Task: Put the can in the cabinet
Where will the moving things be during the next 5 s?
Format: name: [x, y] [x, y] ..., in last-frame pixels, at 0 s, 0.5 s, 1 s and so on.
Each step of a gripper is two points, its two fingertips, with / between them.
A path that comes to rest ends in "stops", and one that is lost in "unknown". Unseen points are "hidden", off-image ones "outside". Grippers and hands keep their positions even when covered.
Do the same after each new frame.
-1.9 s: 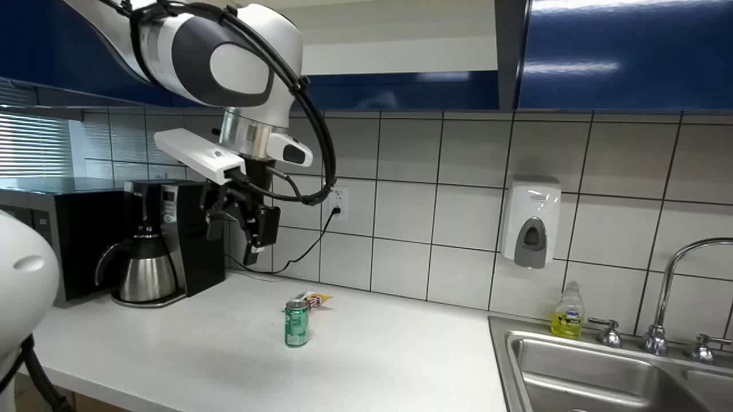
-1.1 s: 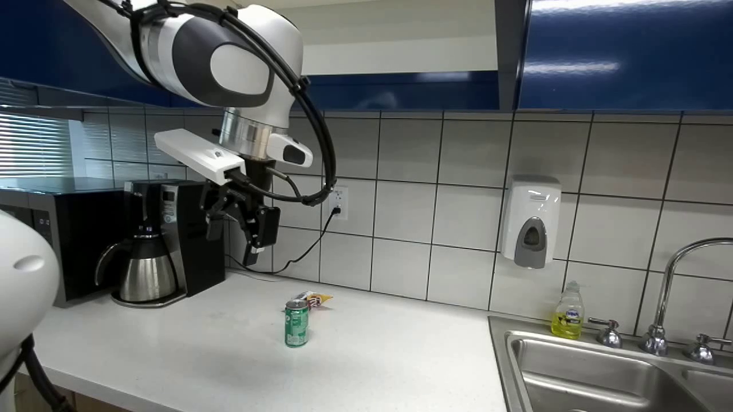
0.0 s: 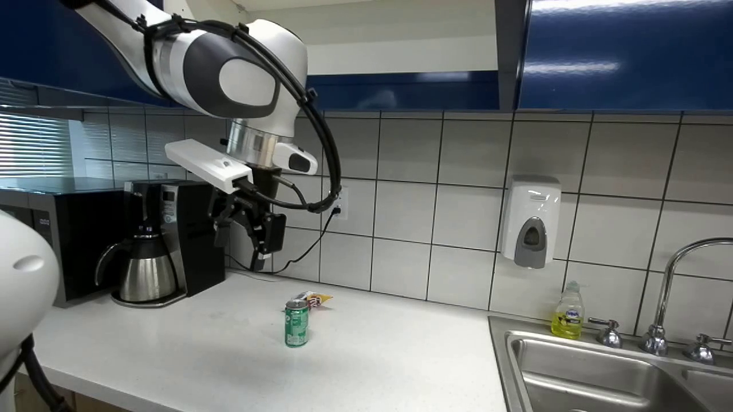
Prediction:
gripper: [258, 270]/[222, 248] [274, 287]/[239, 268] [291, 310]/[257, 295] [305, 331]/[272, 316] [314, 336]/[282, 323] [311, 333]/[280, 322] [312, 333]/[281, 323] [309, 329]/[278, 320] [305, 327]/[284, 321] stops

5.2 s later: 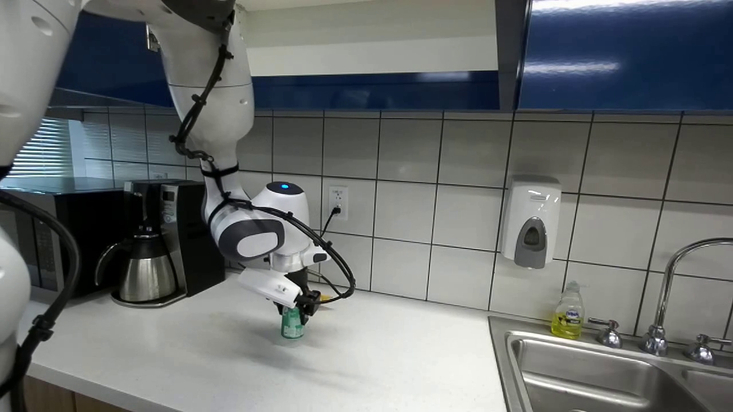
green soda can: [293, 314] [287, 300] [282, 285] [275, 255] [261, 225] [254, 190] [248, 154] [245, 122] [240, 93] [236, 66] [238, 54]
gripper: [304, 321]/[283, 314] [298, 307]/[276, 301] [295, 290]/[271, 285] [289, 263]/[265, 258] [276, 232]/[250, 227] [268, 196]/[242, 191] [264, 160]/[237, 156] [260, 127]/[233, 123] [255, 99]/[228, 95] [250, 72]/[224, 68] [253, 62]/[228, 58]

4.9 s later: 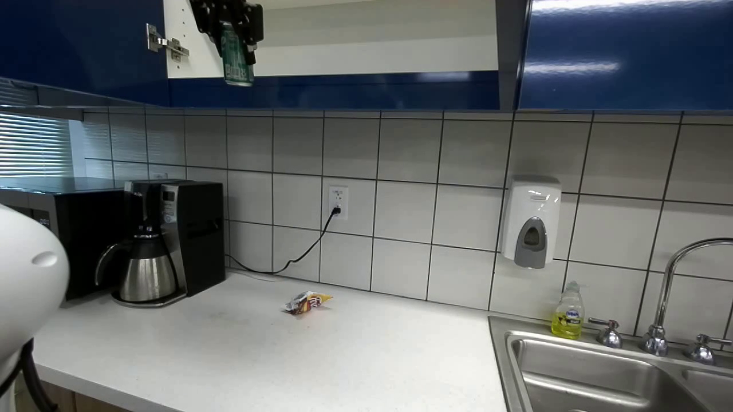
green soda can: [237, 56] [241, 44] [246, 38] [253, 39] [261, 43] [267, 50] stops
gripper: [252, 63]/[227, 59] [256, 52]/[232, 47] [259, 44]/[236, 39] [265, 39]/[244, 35] [273, 49]/[254, 45] [278, 57]/[259, 54] [280, 59]/[261, 57] [284, 56]/[260, 52] [286, 53]/[259, 48] [282, 52]/[256, 48] [275, 47]/[247, 42]

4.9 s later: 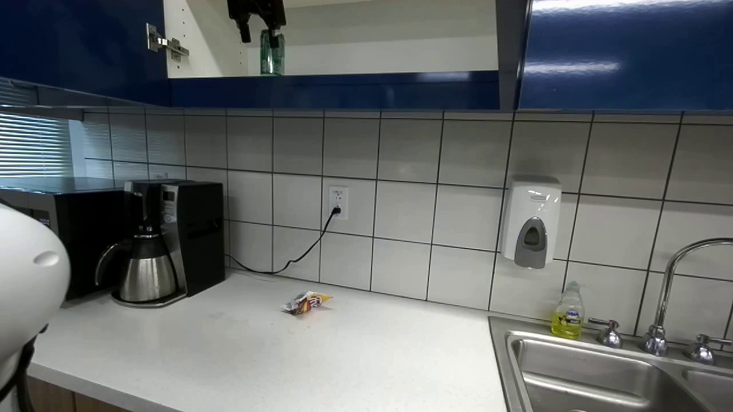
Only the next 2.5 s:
gripper: [276, 48]/[248, 43] [269, 49]/[239, 44] [258, 68]/[224, 62] [249, 106]/[212, 97] [248, 147]/[210, 138] [247, 169]/[209, 159]

